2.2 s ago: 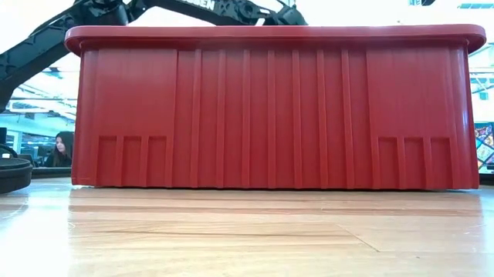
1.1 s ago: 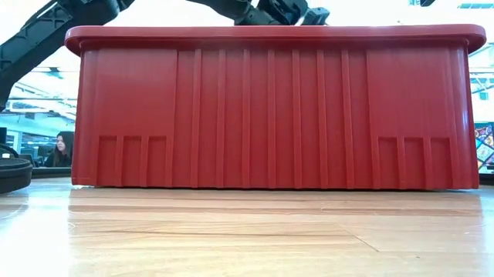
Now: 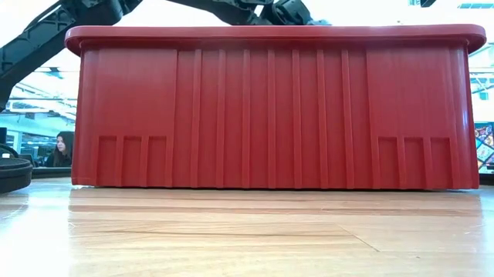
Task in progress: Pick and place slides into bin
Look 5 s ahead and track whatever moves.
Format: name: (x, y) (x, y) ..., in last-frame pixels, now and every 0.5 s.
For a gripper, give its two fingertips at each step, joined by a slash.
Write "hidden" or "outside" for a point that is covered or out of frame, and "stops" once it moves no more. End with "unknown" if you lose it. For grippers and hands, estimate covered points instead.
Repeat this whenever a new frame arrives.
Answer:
left gripper: (286, 92)/(309, 88) (274, 73)/(297, 69) (289, 92)/(313, 88) (301, 100)/(320, 96) (297, 108)/(316, 104) (300, 103)/(319, 99) (298, 101)/(318, 97) (291, 103)/(314, 100) outside outside (224, 3)/(216, 0)

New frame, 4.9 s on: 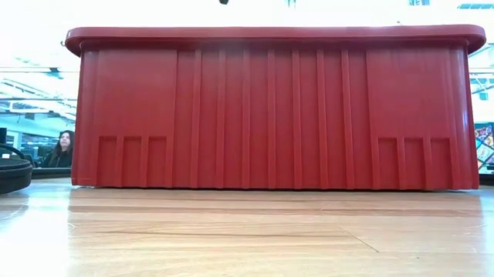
black slide sandal: (12, 175) (12, 175) (12, 175) (12, 175) (12, 175) (12, 175) (12, 175) (12, 175) (12, 170) (10, 150) hidden
left gripper: (224, 3)/(216, 0) outside outside (68, 18)/(153, 10) (68, 13)/(149, 4) (42, 10)/(116, 0) (0, 62)/(0, 37) outside outside outside outside

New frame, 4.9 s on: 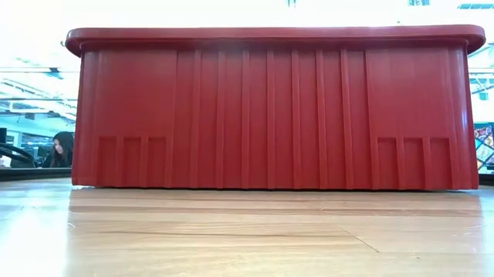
left gripper: outside outside outside outside (224, 112)/(239, 112) (221, 107)/(242, 107) (218, 101)/(245, 101) (219, 88)/(249, 88) (228, 62)/(255, 62) outside outside

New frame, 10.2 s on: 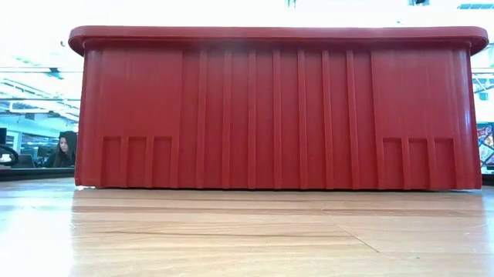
left gripper: outside outside outside (185, 86)/(197, 86) (180, 102)/(194, 102) (178, 108)/(195, 108) (179, 101)/(200, 101) (181, 93)/(205, 93) (189, 78)/(216, 78) outside (163, 2)/(154, 0)
right gripper: (418, 2)/(422, 1) (419, 5)/(424, 3) (421, 7)/(426, 5) (423, 9)/(428, 8) (424, 11)/(430, 10) (425, 12)/(431, 11) (425, 13)/(431, 11) (425, 13)/(431, 11) (425, 13)/(431, 11) (420, 10)/(425, 9) (399, 8)/(403, 5)

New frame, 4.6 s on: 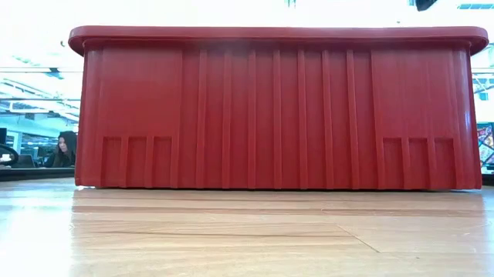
left gripper: outside (163, 2)/(154, 0) (136, 6)/(129, 2) (109, 11)/(103, 3) (101, 23)/(95, 19) (103, 31)/(96, 29) stops
right gripper: (418, 10)/(424, 8) (394, 8)/(398, 5) (398, 15)/(402, 12) (401, 22)/(407, 19) stops

